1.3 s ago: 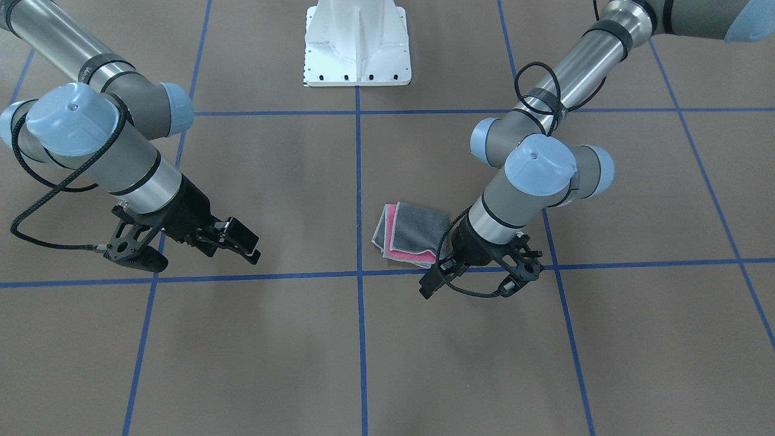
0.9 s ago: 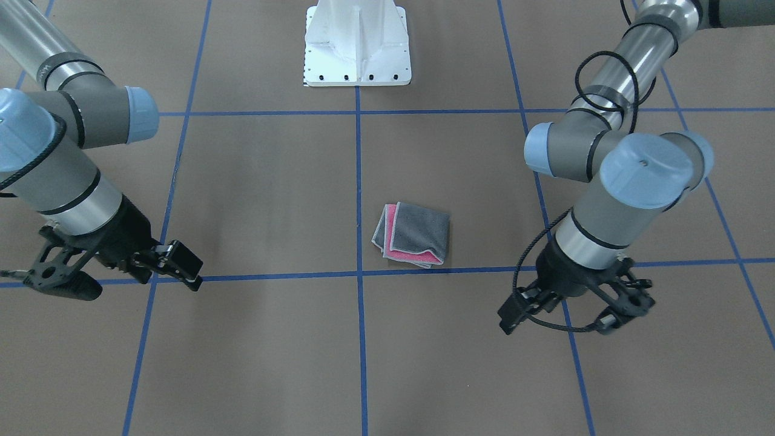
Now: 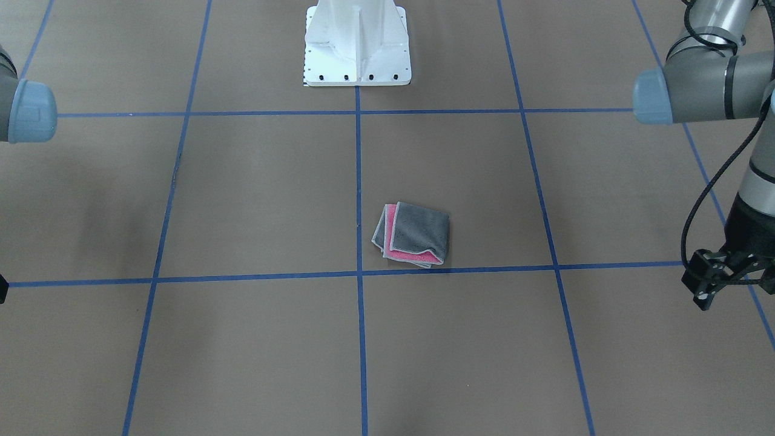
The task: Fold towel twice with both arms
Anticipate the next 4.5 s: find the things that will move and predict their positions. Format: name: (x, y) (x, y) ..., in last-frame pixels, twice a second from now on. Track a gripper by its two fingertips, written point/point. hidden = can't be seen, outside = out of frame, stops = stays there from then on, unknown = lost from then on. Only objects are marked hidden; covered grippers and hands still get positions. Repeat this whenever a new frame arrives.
robot's left gripper: (764, 291)/(703, 305) outside/(732, 287) outside/(770, 237) outside outside outside outside outside stops
robot's right gripper: outside (20, 291)/outside outside outside outside outside outside outside outside outside

